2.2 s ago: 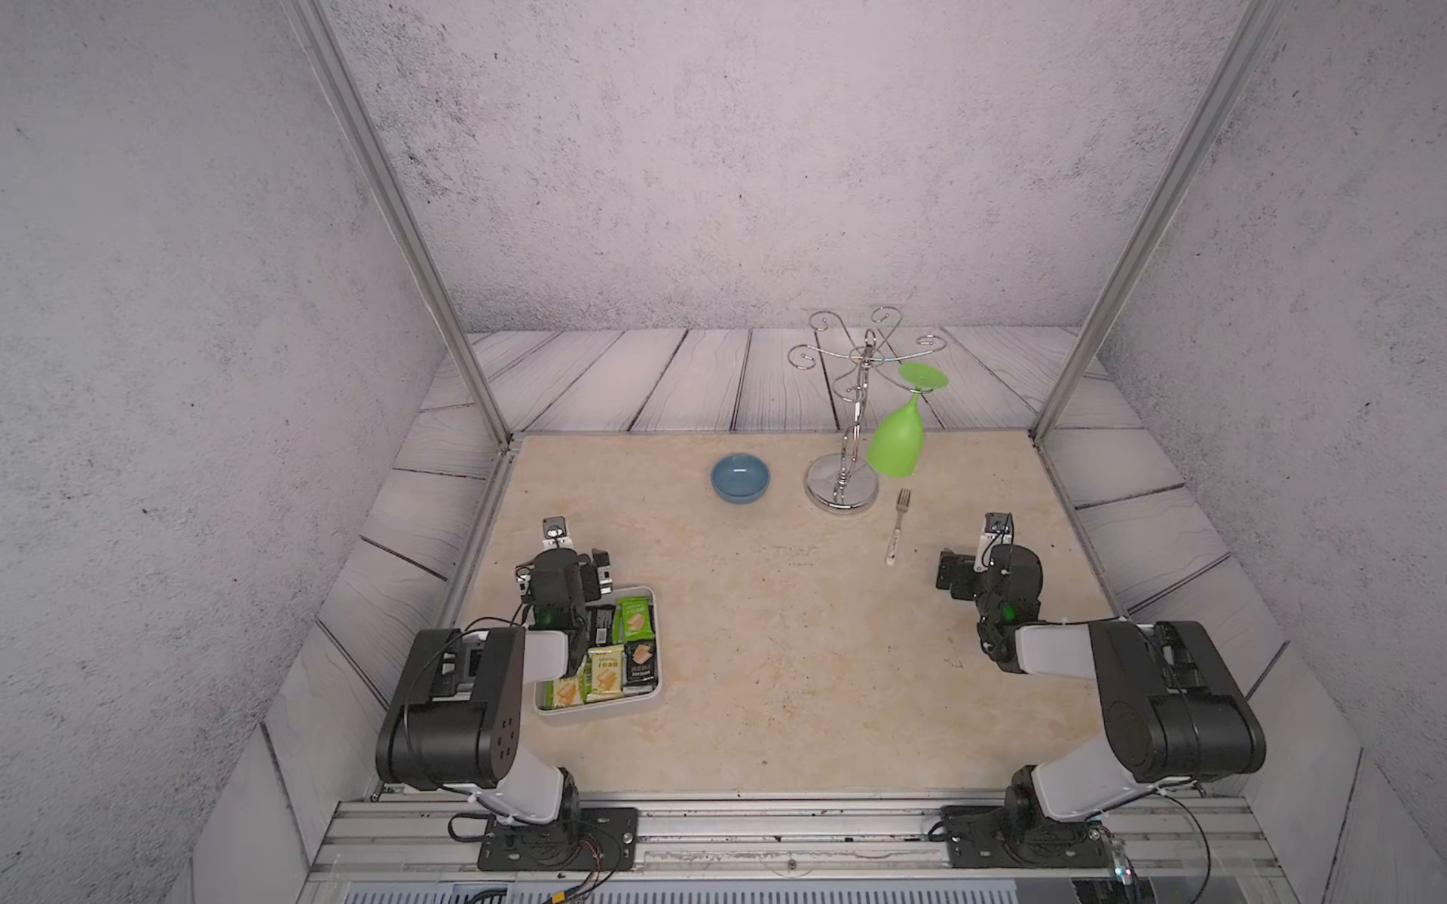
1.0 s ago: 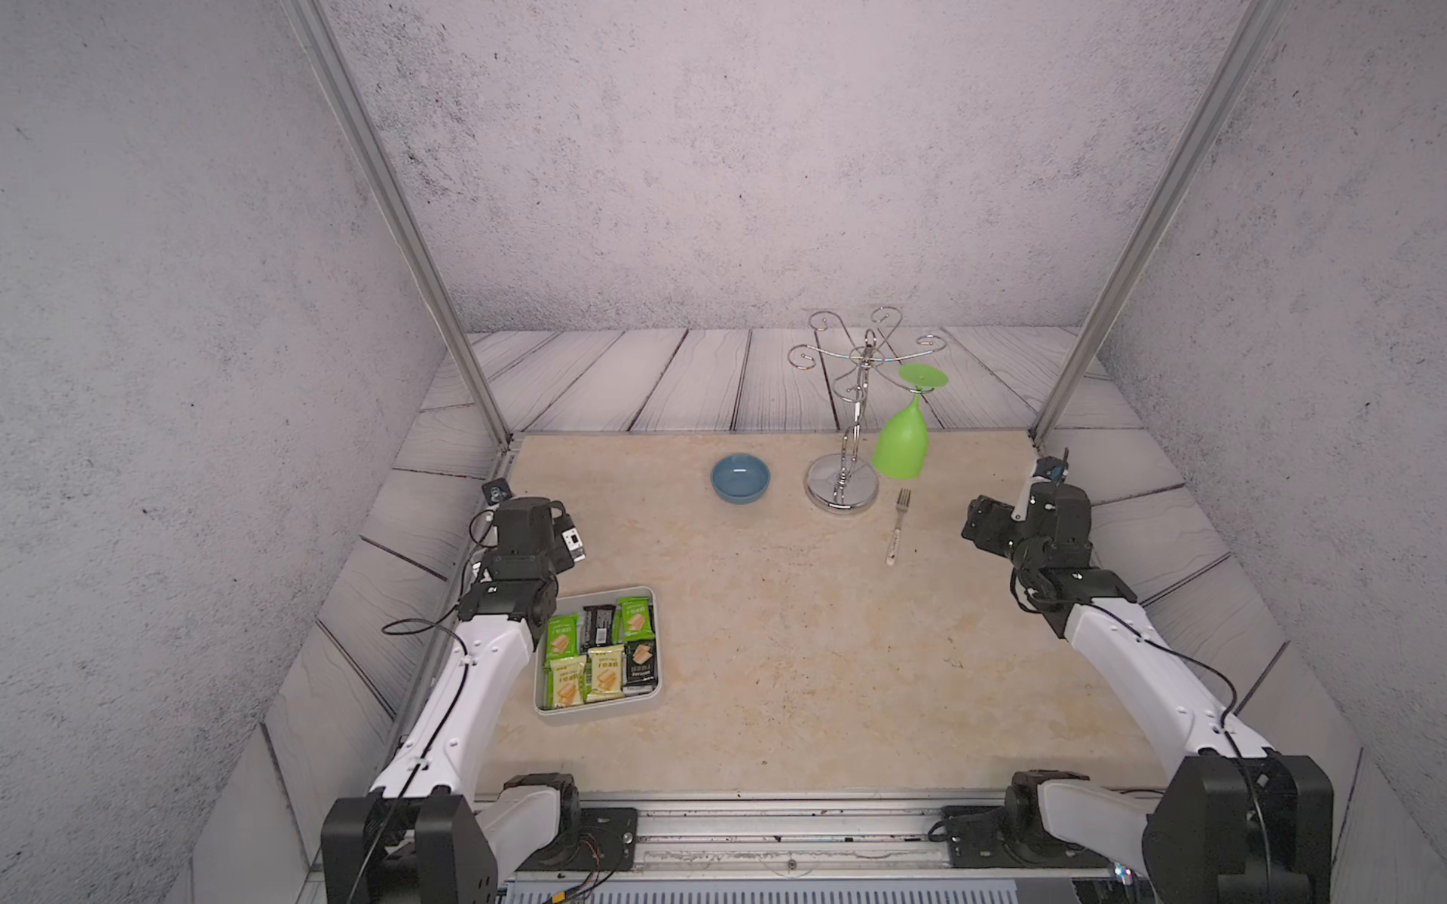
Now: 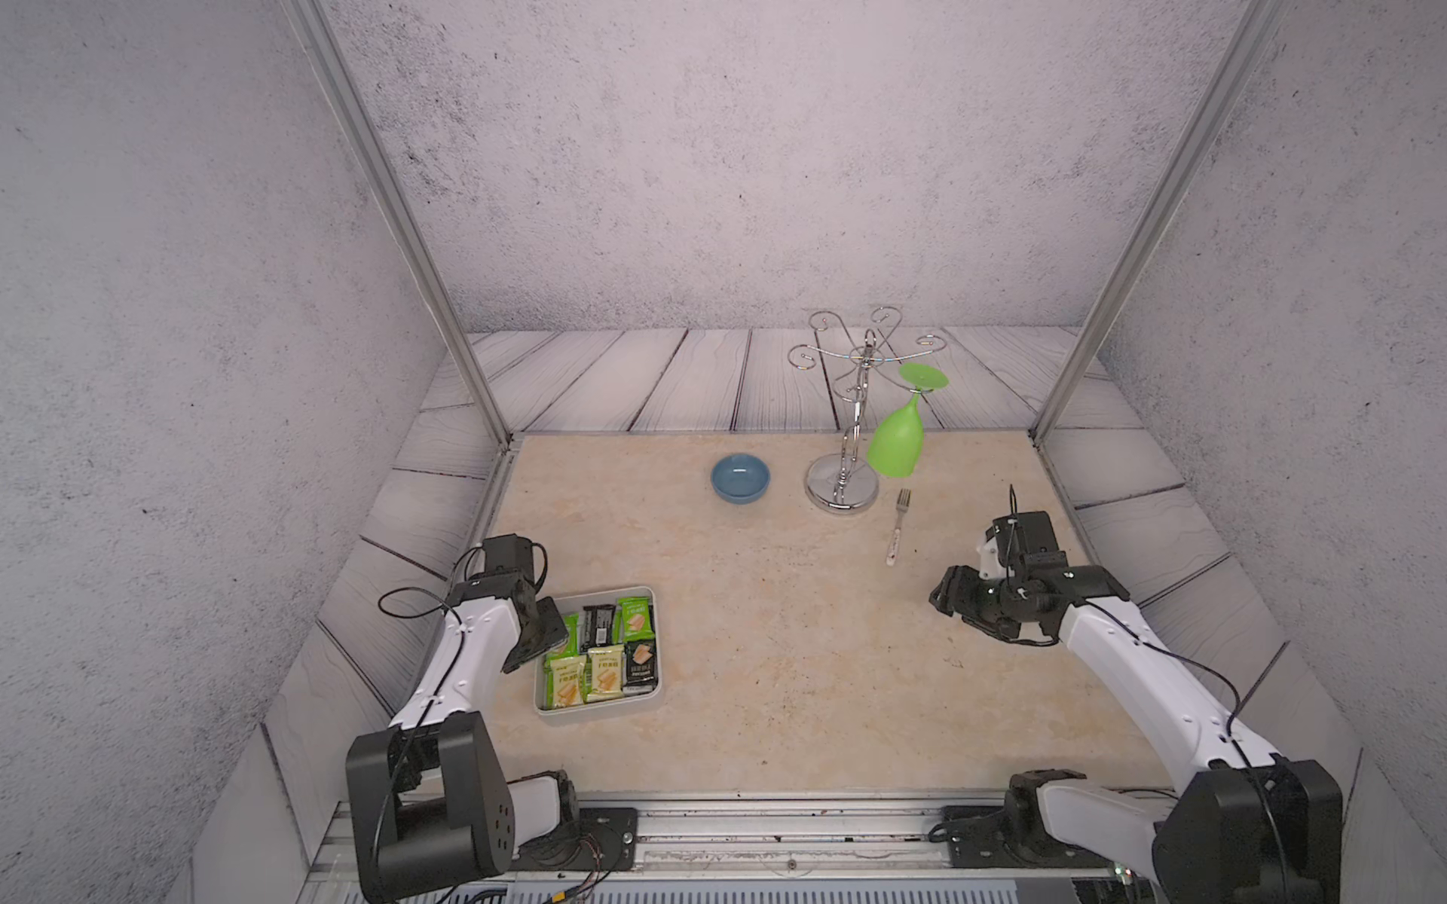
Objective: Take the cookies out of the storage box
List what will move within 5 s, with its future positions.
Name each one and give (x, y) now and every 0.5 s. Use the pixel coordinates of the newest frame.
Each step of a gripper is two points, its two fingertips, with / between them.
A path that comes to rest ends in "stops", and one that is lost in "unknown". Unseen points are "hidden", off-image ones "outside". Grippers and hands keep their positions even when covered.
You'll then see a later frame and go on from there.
white storage box: (597, 651) (599, 643) (612, 625) (660, 601) (739, 563) (769, 563) stops
green cookie packet: (633, 619) (628, 608) (629, 587) (677, 567) (757, 538) (787, 538) stops
black cookie packet with white text: (599, 626) (595, 618) (598, 600) (646, 578) (728, 542) (757, 540) stops
black cookie packet: (640, 664) (643, 649) (656, 620) (700, 600) (778, 574) (809, 574) stops
robot's left gripper: (522, 656)/(550, 641) (540, 650)/(541, 649) (545, 643)/(546, 642) (601, 613)/(603, 612) (685, 560)/(687, 560) (716, 558)/(718, 558) (699, 555)/(740, 546) (668, 574)/(708, 557) (654, 571)/(690, 549) stops
robot's right gripper: (931, 599)/(964, 615) (933, 591)/(964, 607) (937, 591)/(968, 608) (939, 601)/(972, 617) (943, 614)/(976, 629) (939, 622)/(971, 637) (894, 593)/(926, 603) (824, 549)/(855, 553) (779, 534)/(810, 535) stops

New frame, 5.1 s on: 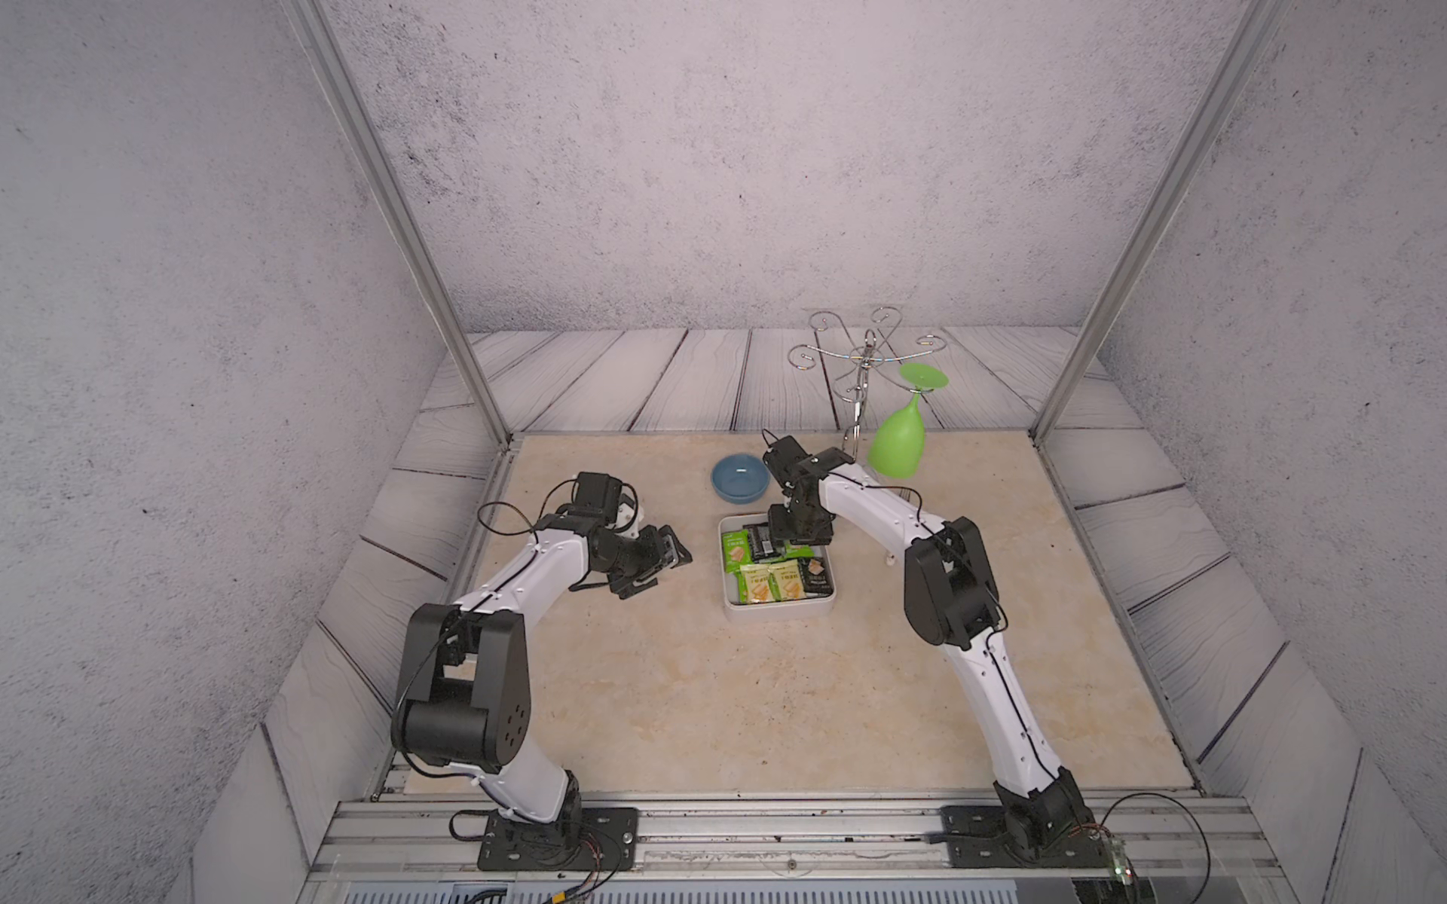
green cookie packet: (796, 542) (796, 542) (796, 535) (804, 527) (854, 578) (879, 610) stops
robot's right gripper: (777, 543)/(807, 542) (781, 544)/(805, 543) (778, 537)/(800, 537) (782, 526)/(804, 527) (837, 580)/(862, 579) (863, 614)/(888, 613) (856, 617)/(881, 616) (855, 618)/(883, 617) (855, 619)/(887, 618) (846, 575)/(877, 576) (793, 571)/(821, 572)

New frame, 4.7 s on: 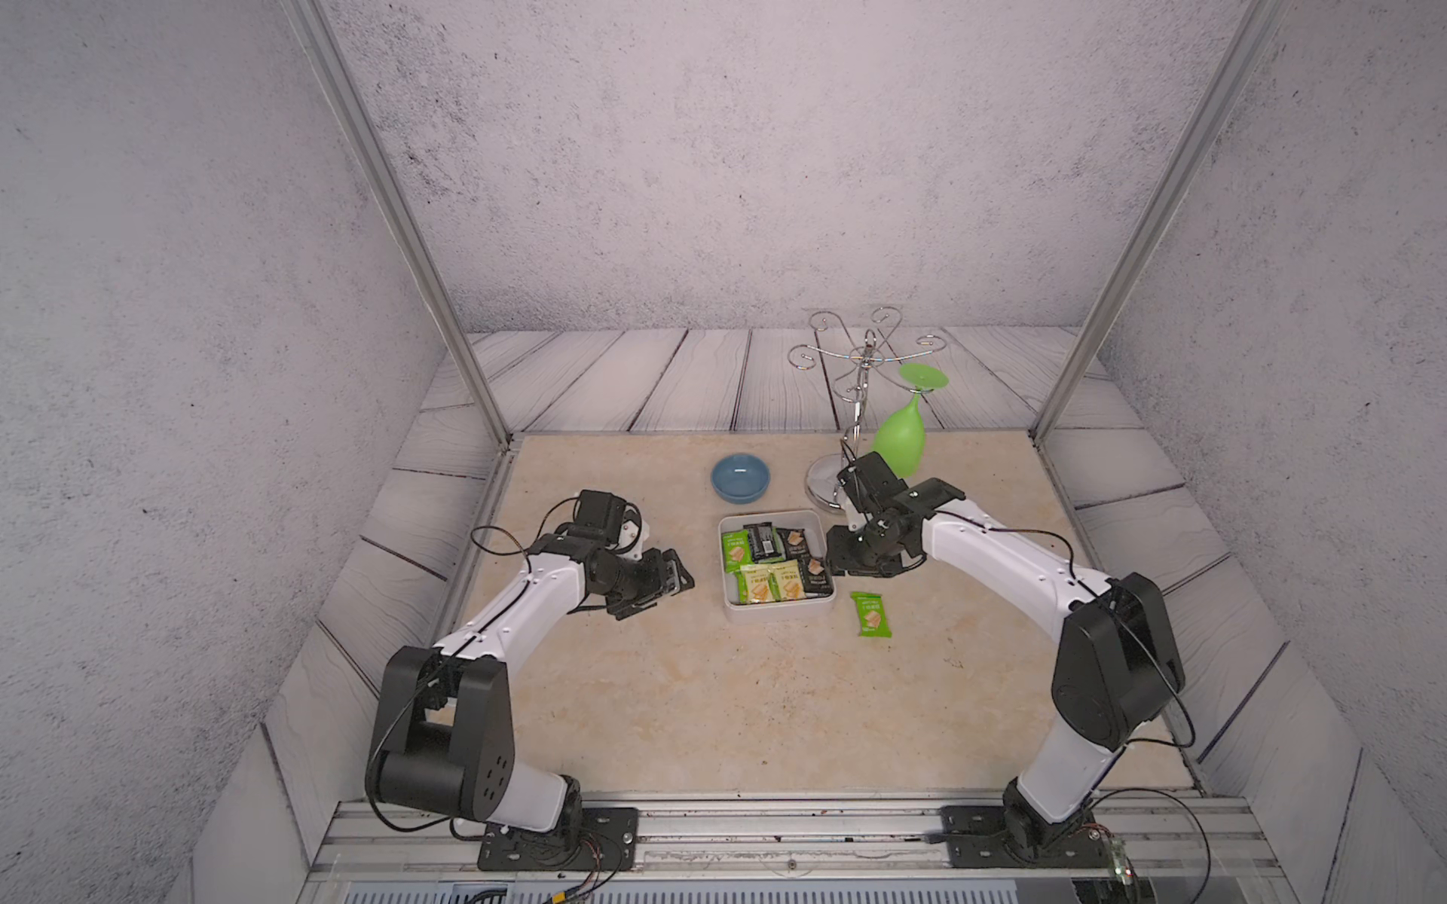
black cookie packet with white text: (764, 542) (764, 542) (764, 542) (764, 542) (764, 542) (765, 543) (766, 545) (767, 542) (770, 533) (782, 531) (835, 575)
robot's right gripper: (825, 568)/(854, 569) (777, 562)/(806, 562) (756, 546)/(787, 545) (754, 544)/(784, 543) (753, 542)/(783, 541) (746, 543)/(775, 541) (753, 547)/(779, 544) (756, 546)/(777, 543) (756, 534)/(777, 532) (766, 529)/(788, 527) (833, 576)/(856, 574)

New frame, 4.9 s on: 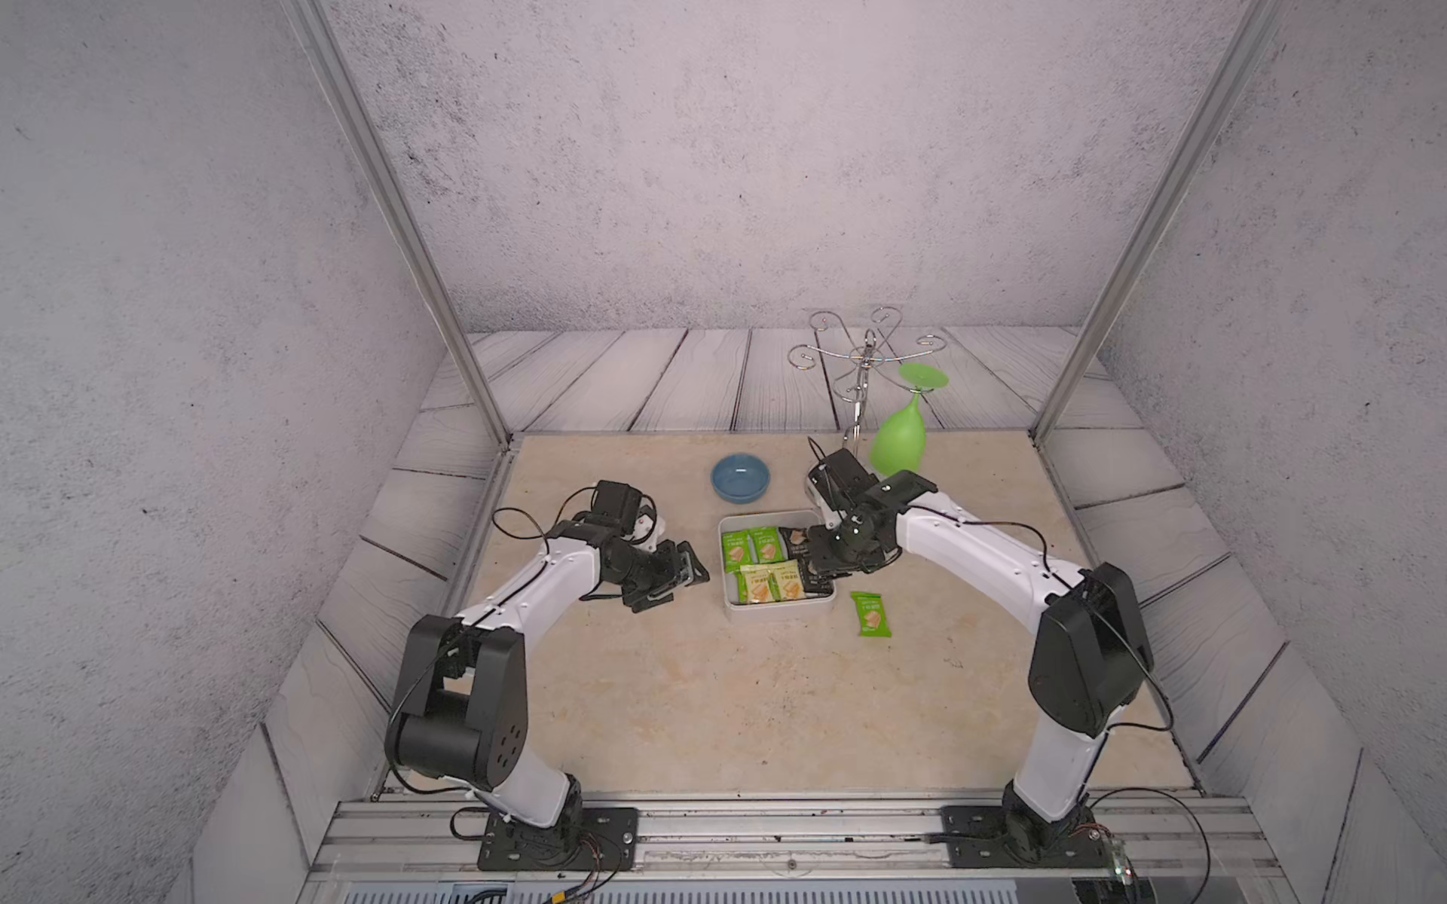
black cookie packet with white text: (816, 567) (893, 600) (904, 607) stops
robot's right gripper: (815, 564)/(838, 561) (889, 604)/(913, 606) (894, 612)/(917, 614) (889, 613)/(916, 615) (890, 590)/(922, 593) (846, 553)/(877, 555) (795, 532)/(823, 532) (783, 531)/(812, 530) (782, 539)/(810, 538) stops

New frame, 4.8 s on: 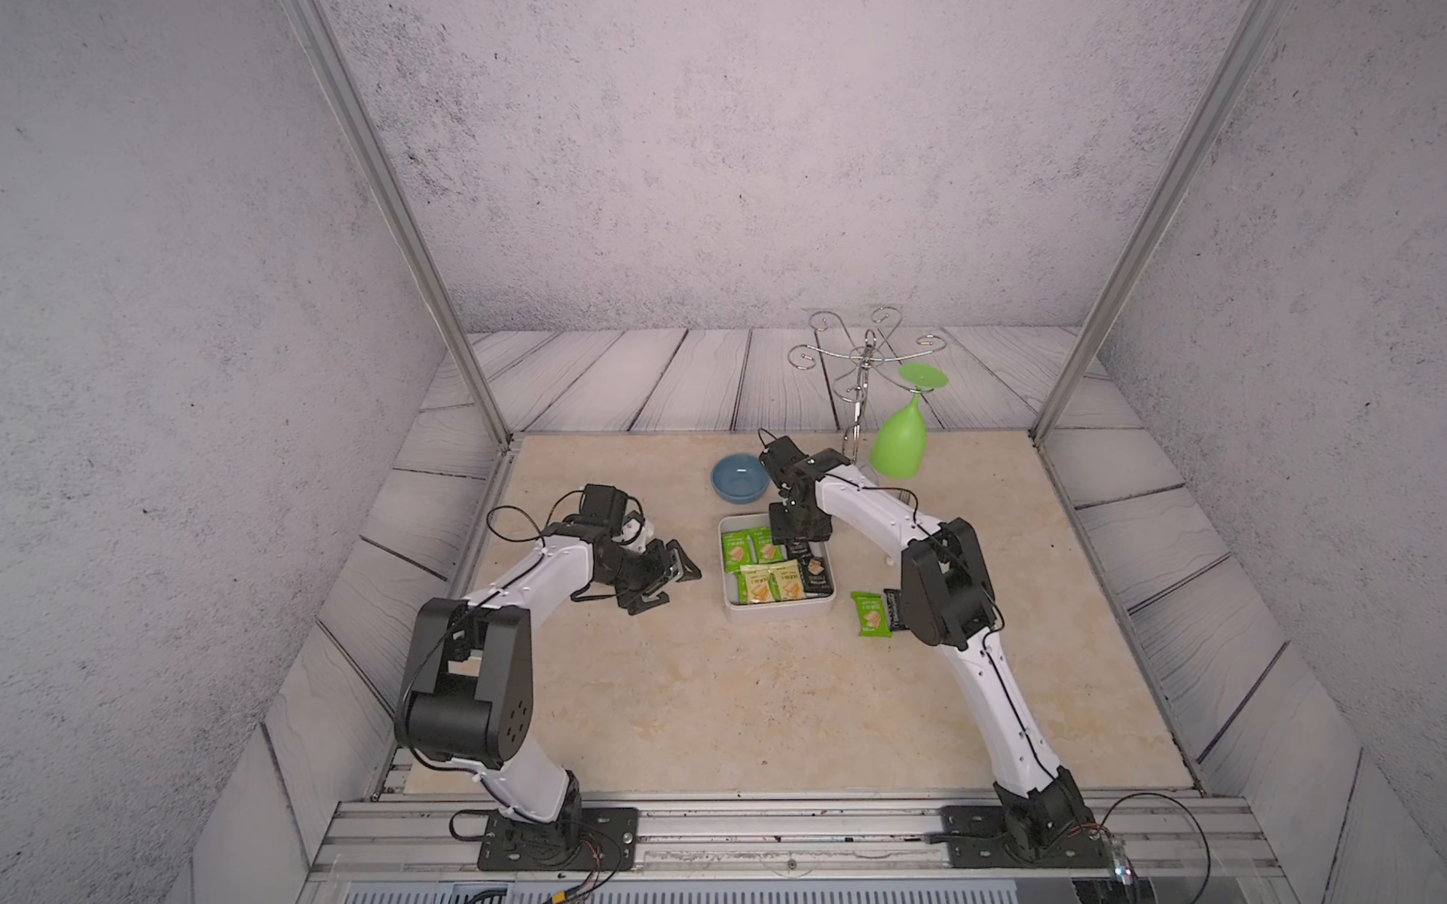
black cookie packet: (796, 545) (796, 545) (796, 543) (796, 536) (796, 531) (785, 545) (780, 533) (804, 538) (877, 575) (924, 602) (934, 609)
robot's right gripper: (779, 540)/(807, 537) (780, 543)/(805, 541) (782, 542)/(803, 540) (781, 523)/(802, 522) (781, 521)/(803, 520) (771, 542)/(792, 541) (758, 526)/(779, 526) (782, 522)/(804, 521) (868, 567)/(892, 569) (920, 594)/(944, 598) (921, 604)/(945, 608)

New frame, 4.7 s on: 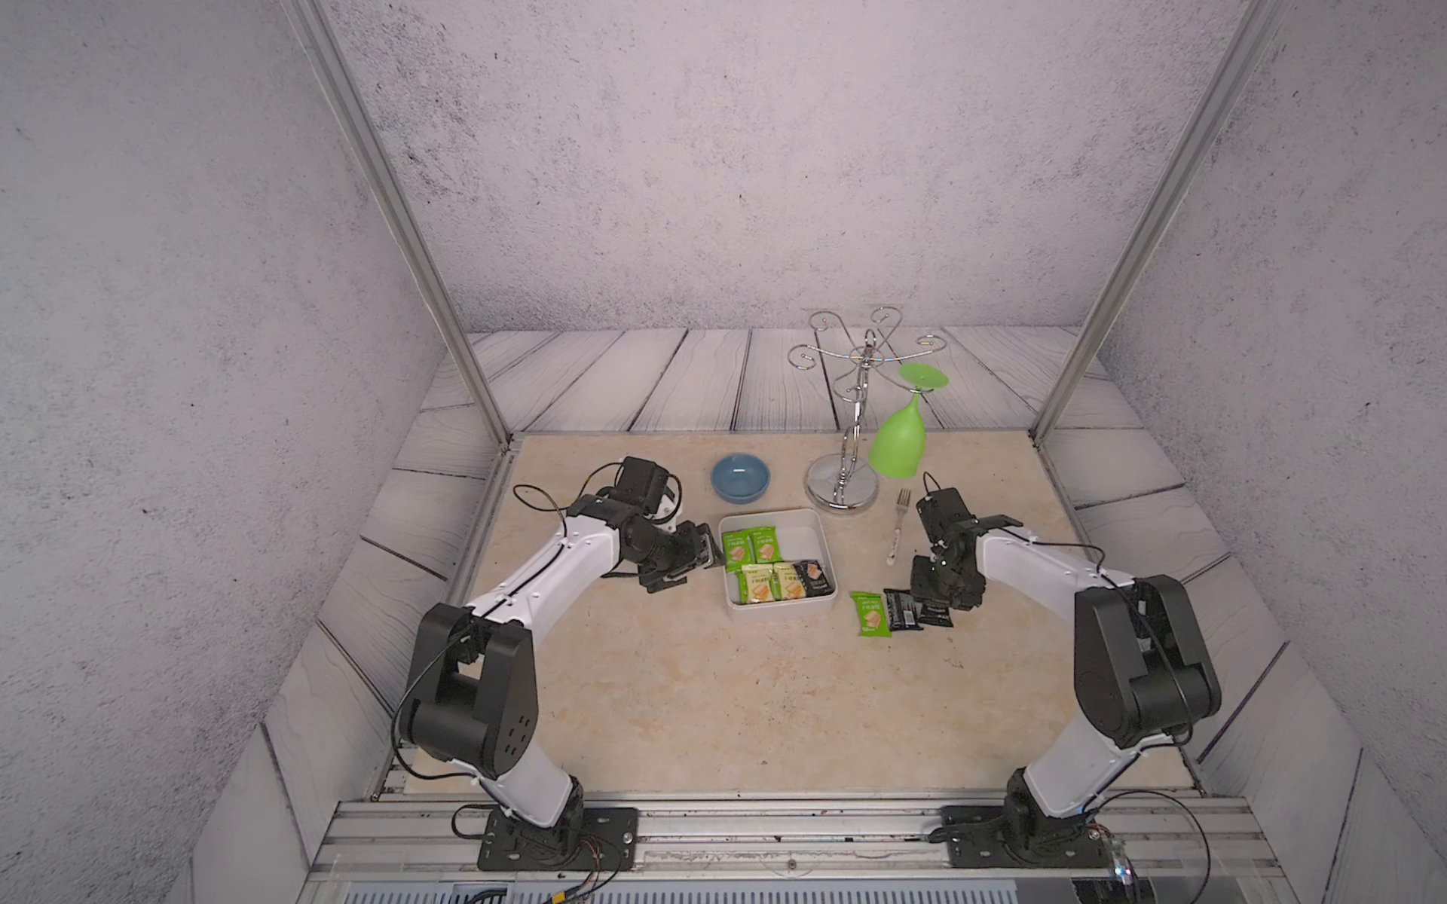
robot's left gripper: (687, 579)/(724, 561) (686, 579)/(723, 562) (688, 581)/(725, 563) (676, 593)/(711, 572) (657, 601)/(690, 578) stops
robot's right gripper: (922, 597)/(946, 601) (919, 604)/(946, 609) (916, 591)/(948, 597) (868, 565)/(899, 572) (800, 556)/(830, 559) (787, 567)/(816, 567) (775, 577)/(804, 577) stops

